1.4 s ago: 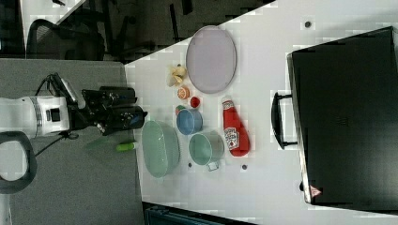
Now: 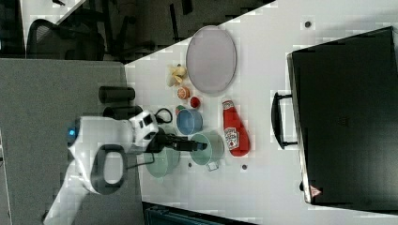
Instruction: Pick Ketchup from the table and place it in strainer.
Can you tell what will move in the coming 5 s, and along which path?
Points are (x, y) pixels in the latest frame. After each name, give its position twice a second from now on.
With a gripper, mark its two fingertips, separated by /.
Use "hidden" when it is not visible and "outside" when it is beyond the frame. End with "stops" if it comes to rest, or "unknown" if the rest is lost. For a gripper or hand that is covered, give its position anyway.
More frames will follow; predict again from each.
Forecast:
red ketchup bottle: (235, 129) (235, 129) (234, 129) (232, 130) (230, 131) (221, 133) (190, 139) (158, 145) (140, 150) (150, 154) (156, 155)
black robot gripper: (206, 146)/(203, 145) (219, 137)/(215, 135) (229, 130)/(225, 128) (232, 133)/(228, 130) (234, 135)/(230, 132) (230, 139)/(226, 136) (198, 145)/(195, 143) (166, 151)/(164, 149) (148, 157)/(145, 155) (157, 161)/(154, 159) (151, 157)/(144, 153)

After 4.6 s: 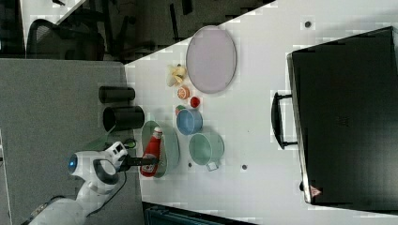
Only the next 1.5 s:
red ketchup bottle: (151, 155) (157, 155) stops
black robot gripper: (158, 162)/(155, 160) (150, 157)/(143, 152) (140, 151)/(129, 139) (129, 144)/(116, 121)

